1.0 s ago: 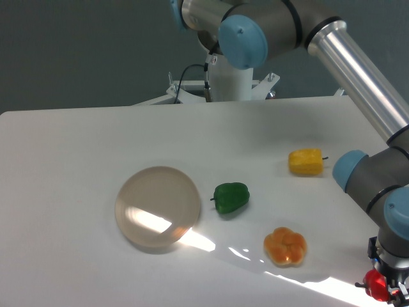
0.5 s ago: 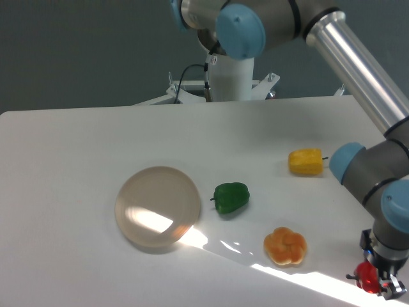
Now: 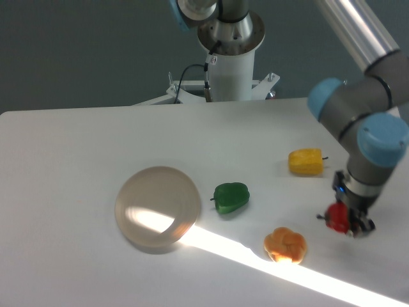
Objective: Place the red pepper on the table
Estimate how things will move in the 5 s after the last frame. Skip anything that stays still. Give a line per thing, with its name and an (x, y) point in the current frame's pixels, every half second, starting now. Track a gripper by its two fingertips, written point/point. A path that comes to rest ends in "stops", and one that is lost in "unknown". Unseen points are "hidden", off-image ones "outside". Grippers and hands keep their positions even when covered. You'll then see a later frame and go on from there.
red pepper: (341, 218) (302, 180) (286, 171) (267, 168) (261, 166) (257, 169) stops
gripper: (351, 232)/(342, 212) (307, 189)/(298, 172) (287, 179)/(280, 163) (265, 178)/(261, 161) (262, 177)/(260, 161) (259, 179)/(256, 163) (258, 180)/(255, 163) (258, 181)/(255, 162) (266, 186)/(260, 157) (297, 198)/(283, 168) (329, 229)/(310, 198)

